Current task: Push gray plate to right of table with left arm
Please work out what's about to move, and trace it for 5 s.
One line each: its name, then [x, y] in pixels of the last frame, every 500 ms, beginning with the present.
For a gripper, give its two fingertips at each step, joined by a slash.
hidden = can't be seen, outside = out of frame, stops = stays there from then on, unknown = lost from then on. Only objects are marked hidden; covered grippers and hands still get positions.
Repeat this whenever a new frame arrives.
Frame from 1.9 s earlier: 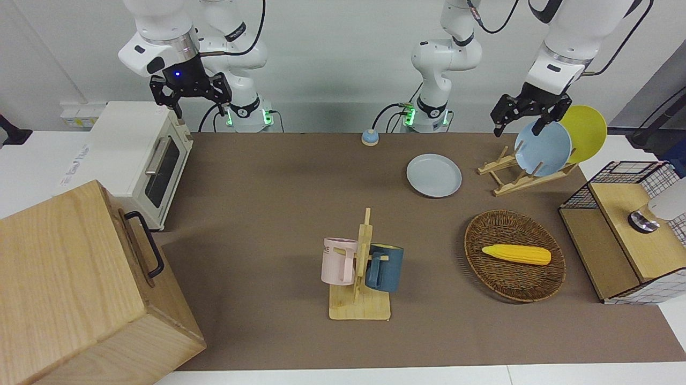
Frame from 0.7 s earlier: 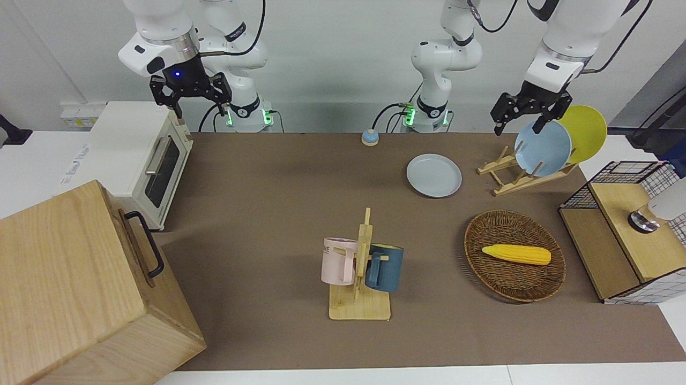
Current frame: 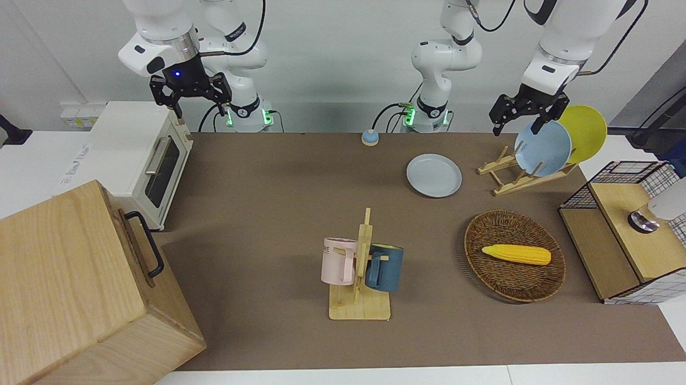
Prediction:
right gripper: [496, 136]/[534, 135] [490, 157]/[526, 155] [481, 175]/[513, 174] [476, 175]/[506, 174] [465, 173]/[492, 173] [455, 173]/[480, 173] [451, 174]/[474, 173] [448, 175]/[469, 174] [448, 177]/[465, 176] [449, 178]/[461, 178] [452, 176]/[455, 178]

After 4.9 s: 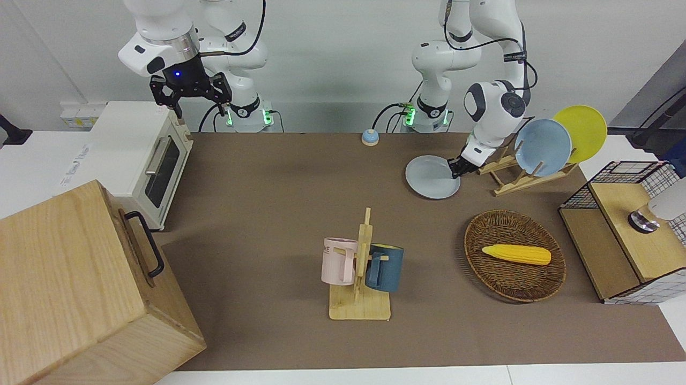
gray plate: [433, 178] [432, 178] [426, 179] [416, 179] [397, 177] [381, 174] [368, 174] [355, 175] [340, 176] [326, 176] [311, 176]
right gripper: [452, 176]/[456, 179] [452, 175]/[455, 178] [446, 175]/[448, 178] [436, 175]/[438, 178] [416, 171]/[419, 175] [400, 168]/[402, 173] [387, 168]/[390, 172] [374, 168]/[376, 172] [360, 169]/[362, 173] [346, 169]/[348, 173] [331, 169]/[333, 173]

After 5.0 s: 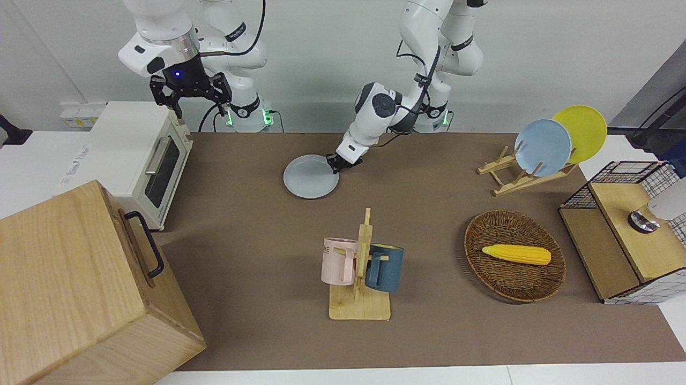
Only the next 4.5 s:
gray plate: [311, 176] [303, 181] [293, 183] stops
right gripper: [331, 169]/[333, 173] [323, 172]/[325, 177] [314, 174]/[316, 179] [311, 176]/[313, 181] [332, 177]/[343, 179] [355, 177]/[374, 178] [378, 178]/[406, 176] [421, 164]/[453, 163] [464, 150]/[500, 149] [504, 137]/[543, 136]

